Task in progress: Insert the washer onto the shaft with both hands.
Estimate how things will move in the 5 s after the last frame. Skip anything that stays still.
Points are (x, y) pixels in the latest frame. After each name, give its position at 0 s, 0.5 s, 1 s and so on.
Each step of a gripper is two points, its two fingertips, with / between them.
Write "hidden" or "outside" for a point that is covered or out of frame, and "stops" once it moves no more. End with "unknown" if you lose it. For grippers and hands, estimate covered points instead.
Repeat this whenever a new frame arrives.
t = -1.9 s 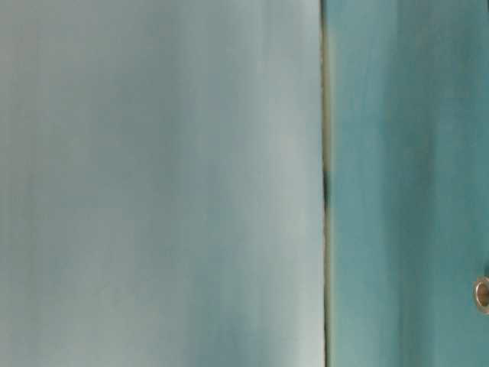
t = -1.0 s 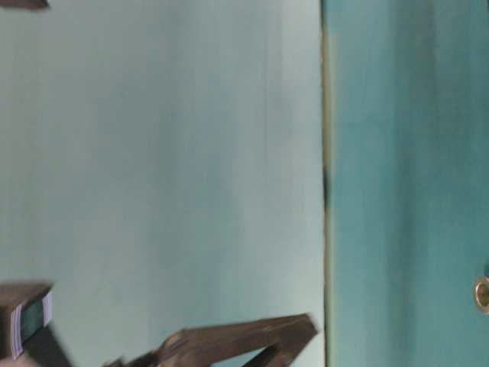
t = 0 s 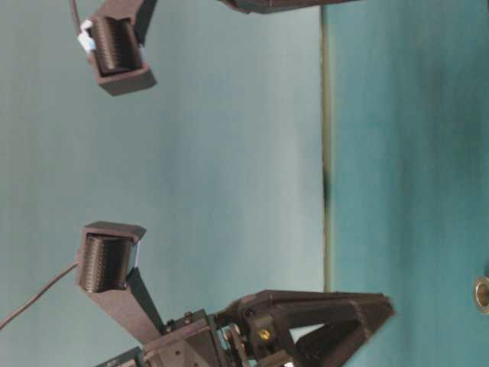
left gripper: (392, 308)/(384, 300) (425, 316)/(391, 298) (473, 309)/(431, 290) (487, 303)/(462, 284) (487, 302)/(467, 284) (487, 301)/(472, 284) (487, 299)/(474, 284) (487, 298)/(475, 284) (487, 294)/(480, 285) stops
right gripper: (382, 0)/(368, 0) (415, 0)/(391, 0) (448, 0)/(416, 0) (471, 0)/(437, 0) (479, 0)/(445, 0) (487, 0)/(454, 0) (487, 0)/(457, 0) (487, 0)/(460, 0) (487, 0)/(463, 0) (487, 0)/(469, 0) (487, 0)/(473, 0)

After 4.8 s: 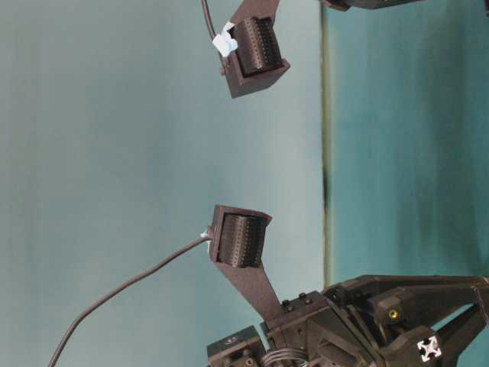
silver metal washer: hidden hidden hidden hidden hidden hidden (314, 283) (312, 266) (310, 248) (322, 212) (343, 171)
threaded steel shaft: hidden hidden hidden hidden hidden hidden (407, 59) (402, 72) (403, 82) (401, 87) (399, 88)
left gripper: (487, 293)/(484, 287) (487, 293)/(484, 287) (487, 293)/(484, 287) (487, 293)/(482, 287) (423, 286)/(414, 281) (359, 279)/(347, 274) (321, 276)/(308, 271) (318, 260)/(306, 254) (314, 241)/(303, 235) (327, 204)/(316, 199) (349, 161)/(338, 158)
right gripper: (487, 0)/(472, 0) (487, 0)/(474, 0) (487, 0)/(474, 0) (487, 0)/(473, 0) (474, 11)/(461, 11) (460, 22)/(448, 21) (435, 44)/(423, 43) (431, 59)/(419, 57) (432, 72)/(420, 68) (431, 77)/(419, 73) (429, 79)/(417, 75)

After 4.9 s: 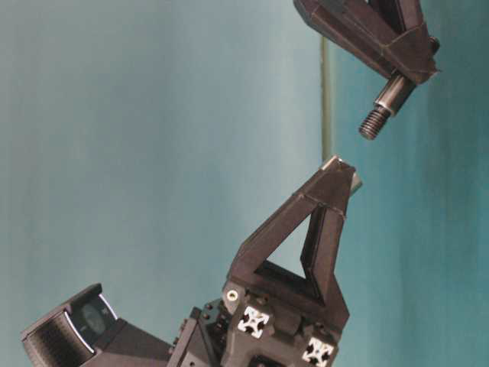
silver metal washer: (341, 175) (351, 157) (363, 144) (373, 131) (382, 122) (389, 114) (393, 110) (396, 109) stops
threaded steel shaft: (400, 88) (397, 90) (397, 92) (398, 97) (396, 100) (393, 104) (393, 106) (396, 106) stops
left gripper: (348, 165)/(336, 161) (357, 147)/(347, 143) (370, 132)/(358, 130) (380, 117)/(368, 116) (388, 108)/(377, 108) (394, 99)/(384, 100) (398, 92)/(388, 96) (400, 87)/(391, 96) (403, 82)/(394, 96) (385, 147)/(362, 152) (313, 236)/(294, 225)
right gripper: (430, 78)/(418, 74) (427, 80)/(416, 77) (427, 82)/(416, 78) (428, 87)/(416, 83) (425, 90)/(414, 86) (423, 95)/(412, 91) (422, 97)/(411, 93) (425, 96)/(414, 92) (428, 95)/(416, 90) stops

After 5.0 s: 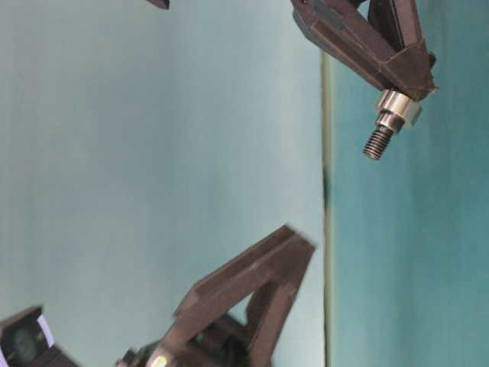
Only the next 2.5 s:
left gripper: (309, 241)/(290, 229) (290, 274)/(274, 255) (292, 275)/(276, 257) stops

